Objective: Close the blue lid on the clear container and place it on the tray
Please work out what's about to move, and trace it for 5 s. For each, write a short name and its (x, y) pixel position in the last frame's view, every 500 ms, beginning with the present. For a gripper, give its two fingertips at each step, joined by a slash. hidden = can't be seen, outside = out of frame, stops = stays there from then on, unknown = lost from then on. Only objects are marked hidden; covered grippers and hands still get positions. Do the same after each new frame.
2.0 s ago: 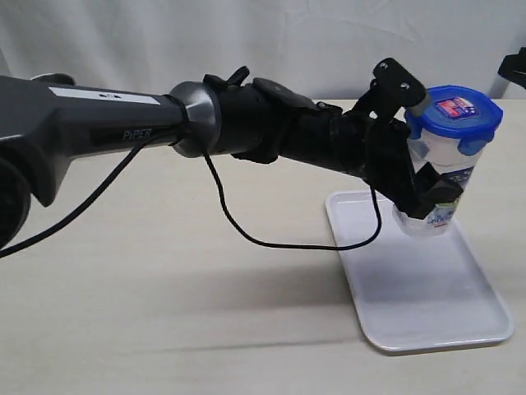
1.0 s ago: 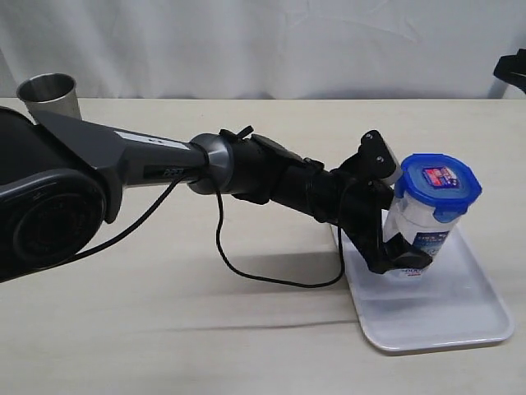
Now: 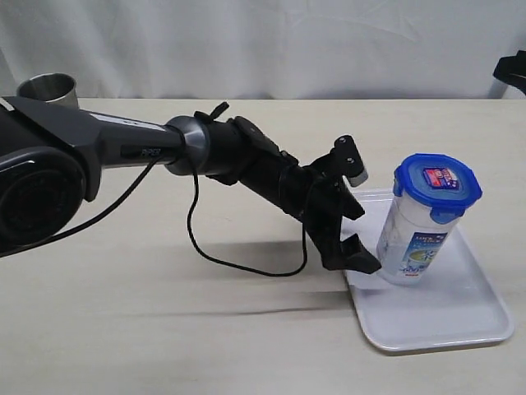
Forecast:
robot's left gripper: (365, 216)/(381, 269) (300, 162)/(309, 181) (226, 100)/(227, 101) (151, 8)/(153, 9) outside outside outside outside outside outside outside
robot's right gripper: (493, 70)/(496, 71) (494, 58)/(496, 59) outside outside outside outside outside outside outside outside outside

